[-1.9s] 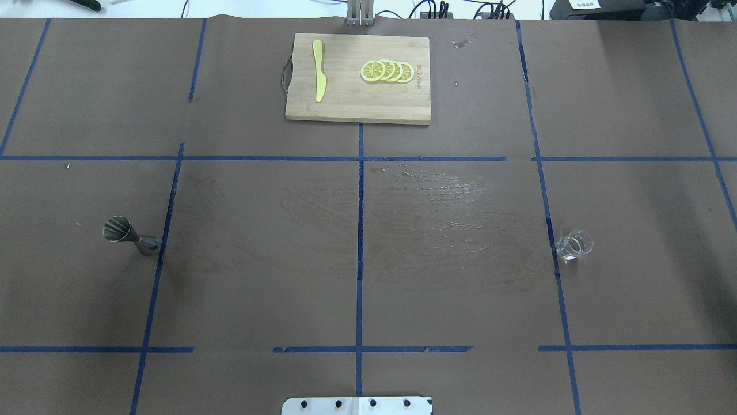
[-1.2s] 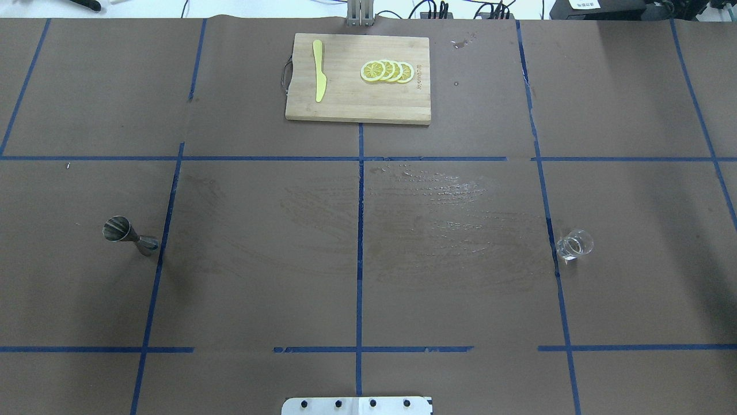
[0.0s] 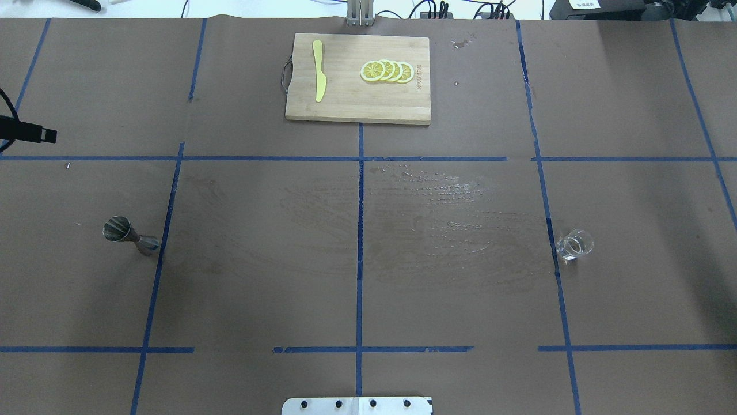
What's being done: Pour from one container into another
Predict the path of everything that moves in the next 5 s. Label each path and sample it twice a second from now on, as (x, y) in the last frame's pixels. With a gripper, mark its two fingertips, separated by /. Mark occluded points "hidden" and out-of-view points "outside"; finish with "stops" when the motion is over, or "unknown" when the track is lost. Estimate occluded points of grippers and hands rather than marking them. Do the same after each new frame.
robot's left gripper: (11, 127)/(53, 136) (45, 127)/(85, 134) (77, 151)/(122, 157) (87, 196)/(134, 198) (91, 215)/(138, 217) (88, 223)/(134, 224) (92, 224)/(139, 224) (100, 224)/(146, 224) (105, 226)/(151, 226) stops

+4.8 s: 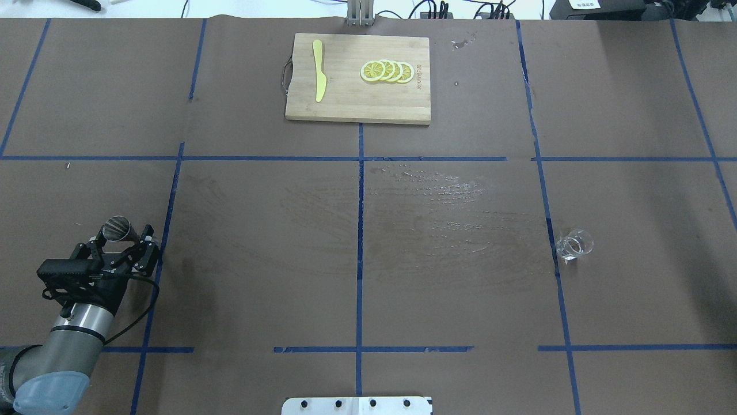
steel double-cone jigger: (130, 235) (130, 235) (129, 235) (128, 234) (125, 231) (121, 227) (124, 224) (135, 222) (148, 221) (154, 220) (155, 219)
robot's left gripper: (108, 227)/(148, 227) (115, 233)/(150, 233) (121, 236)/(150, 236) (129, 235)/(145, 235) (127, 229)/(137, 229) (123, 226)/(133, 226) (121, 223)/(131, 223) (137, 222)/(148, 222) (154, 221)/(164, 221) (159, 221)/(169, 220) (161, 220)/(171, 220)
robot's right gripper: outside outside outside outside outside outside outside (697, 160)/(734, 150) (595, 194)/(632, 186) (530, 241)/(573, 234) (533, 259)/(577, 258)

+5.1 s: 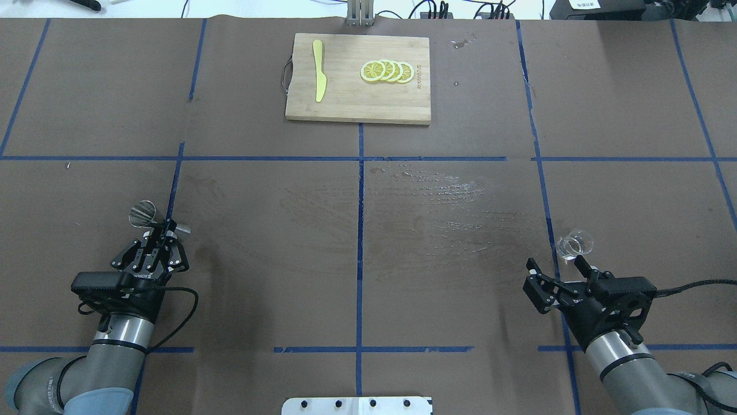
steel double-cone jigger: (155, 219) (159, 219) (159, 219) (159, 221) (159, 221) (160, 221) (163, 221) (167, 220) (176, 219) (191, 219) (235, 224)
small clear glass cup: (573, 246) (573, 246) (573, 246) (573, 246) (573, 246) (569, 239) (560, 229) (547, 218) (482, 207) (418, 197) (368, 193)
robot's left gripper: (162, 220)/(172, 220) (165, 220)/(175, 220) (165, 221)/(175, 221) (164, 223)/(174, 222) (165, 222)/(175, 222) (166, 221)/(176, 221) (170, 221)/(179, 221) (171, 220)/(181, 219) (177, 217)/(187, 217) (207, 218)/(218, 220) (255, 225)/(265, 228)
robot's right gripper: (539, 259)/(583, 259) (555, 258)/(597, 259) (554, 260)/(597, 261) (556, 255)/(599, 256) (542, 244)/(585, 245) (549, 241)/(582, 242) (554, 232)/(577, 232) (529, 211)/(554, 208) (457, 199)/(483, 194) (377, 194)/(405, 186) (351, 198)/(378, 187)

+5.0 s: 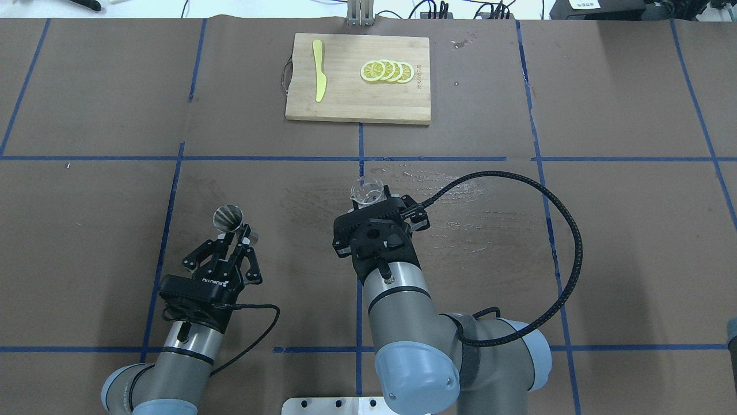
steel double-cone jigger: (234, 225) (280, 210) (313, 199) hidden hidden hidden hidden hidden hidden hidden hidden
small clear glass cup: (368, 194) (367, 174) (364, 162) (363, 159) (365, 157) (364, 150) stops
robot's left gripper: (253, 225)/(264, 228) (287, 211)/(296, 214) (309, 201)/(319, 204) (330, 197)/(340, 201) (331, 197)/(341, 201) (335, 196)/(345, 200) (338, 197)/(347, 200) (341, 196)/(351, 200) stops
robot's right gripper: (351, 198)/(378, 187) (354, 180)/(380, 168) (356, 166)/(382, 153) (352, 166)/(377, 152) (351, 165)/(374, 147) (354, 158)/(376, 139) (354, 162)/(374, 141) (358, 165)/(375, 142) (361, 164)/(375, 140) (365, 161)/(377, 136) (371, 157)/(381, 131)

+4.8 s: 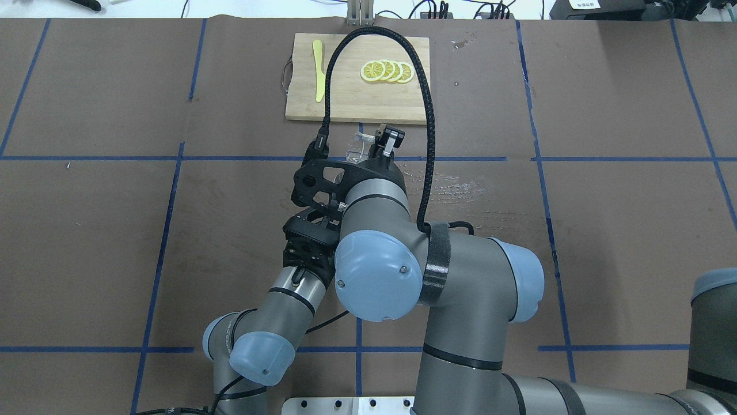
steel double-cone jigger: hidden hidden hidden hidden hidden hidden hidden hidden (320, 174) (266, 181) (180, 187)
small clear glass cup: (363, 146) (365, 145) (364, 146) (362, 148) (360, 149) (357, 153) (360, 152) (394, 155) (445, 161) (502, 174) (538, 183)
robot's left gripper: (345, 194)/(355, 198) (346, 194)/(356, 198) (347, 194)/(357, 197) (349, 193)/(358, 197) (349, 193)/(359, 197) (349, 193)/(359, 197) (350, 193)/(360, 196) (346, 184)/(356, 188) (320, 177)/(331, 181) (266, 183)/(276, 186) (177, 187)/(187, 190)
robot's right gripper: (369, 159)/(379, 133) (372, 156)/(381, 130) (371, 157)/(379, 131) (367, 158)/(375, 132) (368, 158)/(374, 132) (364, 162)/(370, 135) (361, 162)/(377, 138) (380, 159)/(406, 143) (433, 166)/(461, 158) (492, 176)/(518, 171) (532, 189)/(558, 184)

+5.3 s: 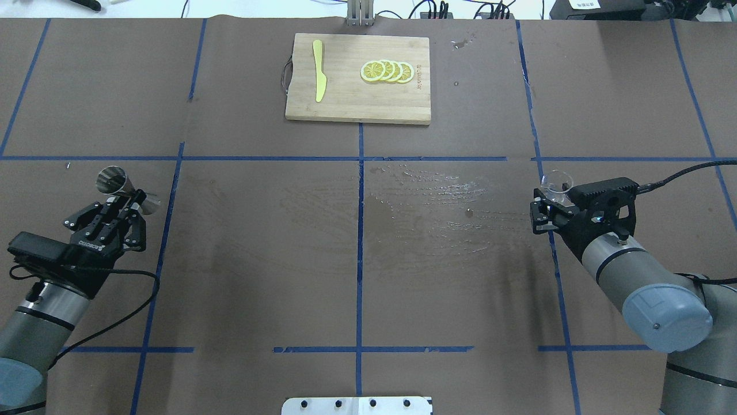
steel double-cone jigger: (126, 189) (75, 200) (58, 207) (59, 213) (62, 216) (67, 219) (72, 223) stops
robot's left gripper: (130, 188)/(141, 191) (78, 201)/(88, 202) (60, 207)/(70, 209) (60, 212)/(70, 214) (67, 216)/(77, 219) (71, 219)/(80, 221) (76, 222)/(85, 224) (76, 223)/(88, 226) (70, 223)/(94, 229) (49, 234)/(89, 248) (7, 268)/(42, 290)

